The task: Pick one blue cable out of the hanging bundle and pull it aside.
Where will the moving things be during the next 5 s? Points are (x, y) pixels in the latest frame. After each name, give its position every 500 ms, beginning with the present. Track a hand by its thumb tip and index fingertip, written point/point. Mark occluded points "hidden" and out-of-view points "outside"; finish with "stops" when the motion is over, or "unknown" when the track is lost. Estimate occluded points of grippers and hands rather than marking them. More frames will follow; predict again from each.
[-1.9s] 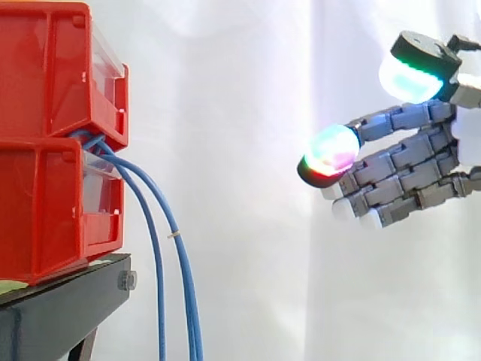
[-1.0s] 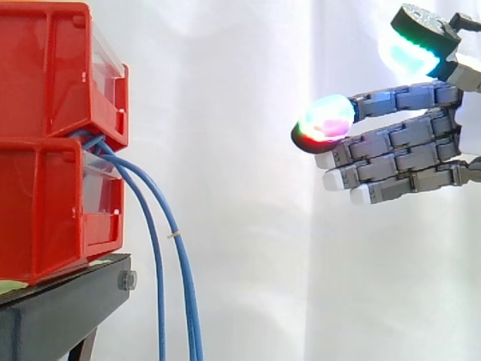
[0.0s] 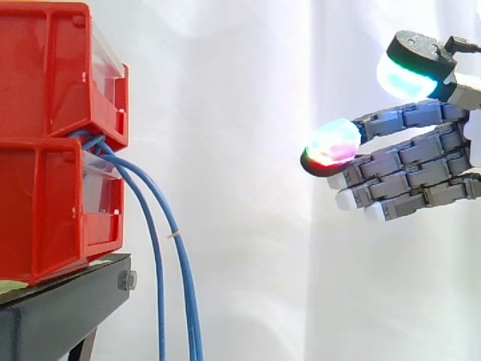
blue cable with yellow tie: (174, 231) (174, 231) (174, 231) (174, 231) (174, 231) (174, 231) (167, 232) (161, 233) (163, 232) (167, 231) (170, 231)
blue cable: (179, 235) (179, 235) (179, 235) (179, 235) (179, 235) (179, 235) (171, 237) (162, 239) (165, 239) (170, 238) (174, 237)
five-fingered robot hand: (389, 76)/(319, 148) (370, 127)/(303, 195) (336, 180)/(273, 245) (240, 277)/(178, 341) (229, 244)/(161, 305) (223, 259)/(147, 314) (199, 274)/(123, 334) (175, 289)/(99, 354) (172, 269)/(95, 343) (176, 246)/(106, 323) (178, 242)/(115, 318)

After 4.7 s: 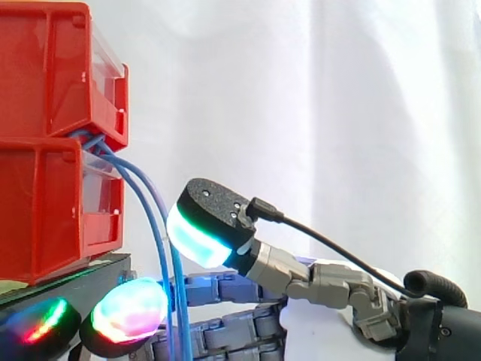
blue cable: (158, 237) (163, 236) (169, 235) (185, 231) (204, 220) (229, 197) (256, 168) (265, 154) (266, 149) (266, 146) (266, 142)
blue cable with yellow tie: (168, 231) (171, 230) (174, 230) (187, 227) (206, 218) (234, 198) (265, 172) (274, 159) (273, 154) (275, 147) (277, 140)
blue cable: (172, 238) (175, 237) (177, 236) (190, 233) (209, 223) (238, 202) (271, 174) (275, 157) (263, 144) (270, 149) (277, 153)
five-fingered robot hand: (177, 236)/(110, 315) (179, 246)/(118, 320) (180, 256)/(127, 325) (188, 240)/(148, 302) (201, 191)/(165, 261) (216, 143)/(182, 214) (233, 115)/(205, 171) (239, 107)/(214, 153) (238, 118)/(216, 145) (238, 111)/(215, 141) (238, 104)/(214, 137)

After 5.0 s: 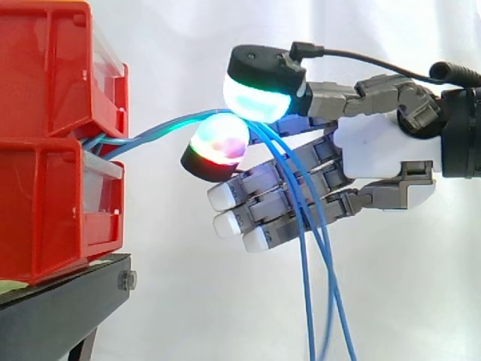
blue cable: (266, 142) (265, 144) (264, 145) (262, 147) (269, 143) (274, 142) (281, 150) (275, 142) (281, 135) (285, 138) (278, 136)
blue cable with yellow tie: (277, 140) (277, 143) (276, 146) (276, 150) (266, 144) (264, 145) (265, 143) (265, 141) (265, 138) (274, 141) (270, 140)
blue cable: (277, 153) (278, 150) (279, 148) (280, 146) (260, 144) (246, 147) (265, 144) (259, 139) (253, 141) (260, 144) (258, 140)
five-fingered robot hand: (238, 104)/(214, 137) (238, 98)/(215, 139) (238, 91)/(216, 141) (238, 85)/(216, 143) (235, 111)/(219, 144) (240, 117)/(219, 140) (236, 105)/(218, 138) stops

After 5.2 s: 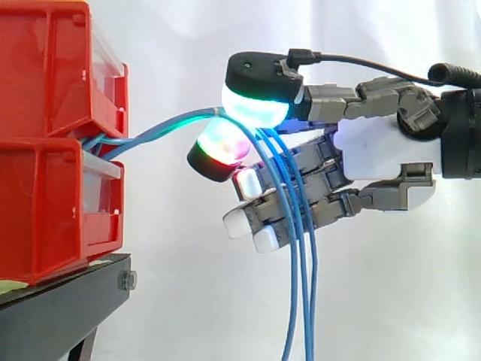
blue cable: (274, 135) (276, 141) (268, 137) (271, 144) (264, 143) (265, 150) (263, 180) (261, 210) (244, 225) (234, 230) (236, 232)
blue cable with yellow tie: (267, 140) (296, 146) (277, 148) (277, 149) (265, 160) (225, 188) (203, 209) (199, 218) (195, 222) (192, 225) (190, 226)
blue cable: (253, 141) (172, 238) (186, 235) (183, 235) (183, 235) (185, 236) (180, 237) stops
five-fingered robot hand: (237, 110)/(220, 135) (250, 146)/(220, 128) (239, 76)/(217, 136) (236, 105)/(222, 139) (240, 120)/(222, 142) (241, 121)/(225, 152) (257, 172)/(241, 196) (274, 216)/(257, 240) (268, 231)/(249, 266) (259, 237)/(240, 276) (259, 237)/(240, 279)

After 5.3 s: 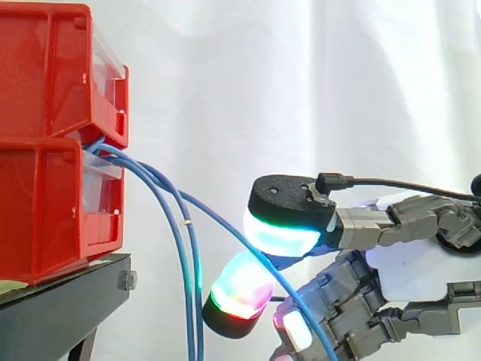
blue cable: (238, 234) (247, 229) (269, 224) (278, 214) (286, 201) (294, 188) (291, 213) (293, 209) (291, 204) stops
blue cable with yellow tie: (189, 226) (187, 226) (192, 222) (191, 223) (192, 221) (194, 218) (197, 218) (193, 219) (197, 216) stops
five-fingered robot hand: (259, 237)/(240, 281) (254, 235)/(240, 266) (276, 212)/(266, 258) (277, 202)/(273, 243) (277, 189)/(274, 226) (278, 174)/(277, 209) (291, 205)/(290, 238) (288, 199)/(285, 233) (286, 192)/(279, 226) (286, 190)/(279, 223) (287, 189)/(281, 221)

